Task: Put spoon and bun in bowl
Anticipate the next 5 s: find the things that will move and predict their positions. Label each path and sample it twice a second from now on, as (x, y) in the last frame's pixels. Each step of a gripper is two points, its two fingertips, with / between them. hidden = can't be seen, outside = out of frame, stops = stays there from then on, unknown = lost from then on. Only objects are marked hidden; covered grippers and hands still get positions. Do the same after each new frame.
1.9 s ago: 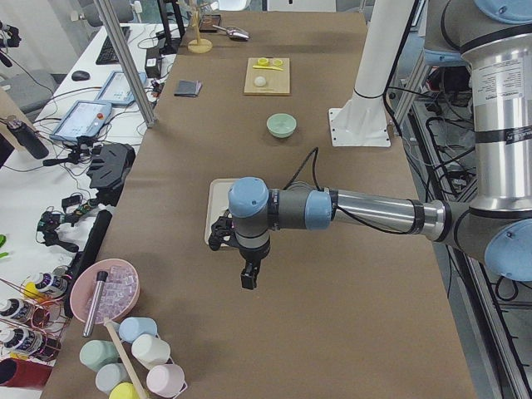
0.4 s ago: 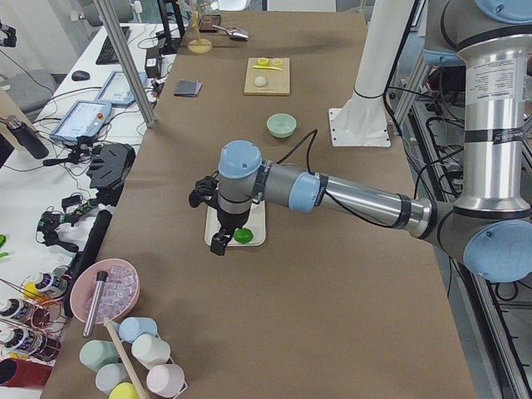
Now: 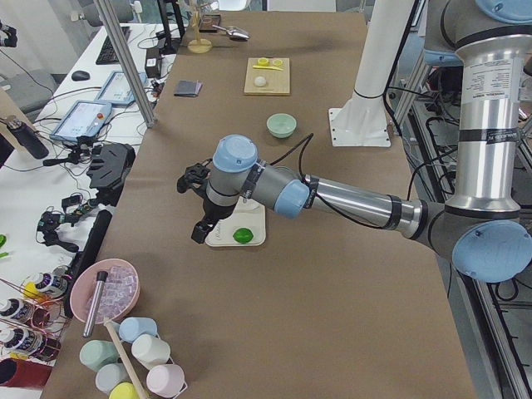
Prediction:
white spoon: (240, 210) (240, 210) (240, 210) (240, 210) (240, 210) (240, 210) (240, 210) (240, 201) (240, 182) (248, 145) (263, 132)
robot's left gripper: (200, 241)/(220, 219) (191, 225)/(211, 206) (205, 208)/(217, 187) (219, 200)/(225, 180) (227, 208)/(230, 189) (228, 214)/(231, 198) (230, 214)/(231, 204) (230, 209)/(230, 205) (229, 183)/(229, 180) (240, 147)/(240, 144) (259, 127)/(259, 124)
robot's right gripper: outside outside (261, 18)/(262, 10) (256, 39)/(259, 30) (257, 47)/(261, 39) (257, 48)/(261, 40) (257, 49)/(261, 41) (257, 49)/(261, 41) (258, 50)/(261, 42) stops

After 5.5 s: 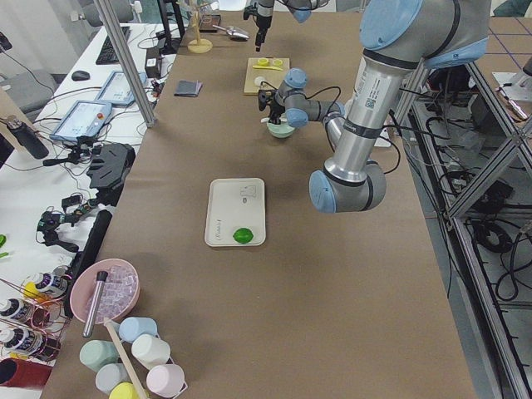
white round bun: (260, 81) (260, 81) (260, 81) (260, 81) (260, 81) (261, 81) (268, 90) (276, 99) (281, 110) (282, 122) (283, 130)
robot's left gripper: (269, 123)/(269, 120) (270, 124)/(270, 114) (256, 137)/(259, 119) (228, 173)/(237, 155) (222, 191)/(233, 173) stops
robot's right gripper: (258, 53)/(262, 45) (258, 54)/(262, 46) (259, 59)/(263, 51) (261, 74)/(264, 64) (258, 85)/(260, 74) (259, 86)/(260, 81) (259, 88)/(260, 85) (267, 100)/(268, 98) (281, 110)/(282, 108) (282, 116)/(284, 110) (272, 110)/(277, 101)

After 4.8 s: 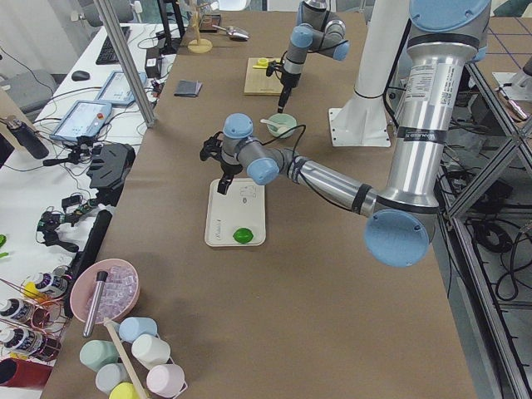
robot's left gripper: (223, 193)/(234, 175) (225, 202)/(235, 184) (223, 233)/(231, 214) (220, 263)/(231, 239) (225, 283)/(235, 255) (235, 287)/(243, 258) stops
robot's right gripper: (279, 114)/(283, 106) (259, 98)/(263, 89) (242, 74)/(244, 64) (239, 41)/(238, 31) (261, 10)/(260, 2) (278, 5)/outside (281, 5)/outside (282, 5)/outside (284, 6)/outside stops

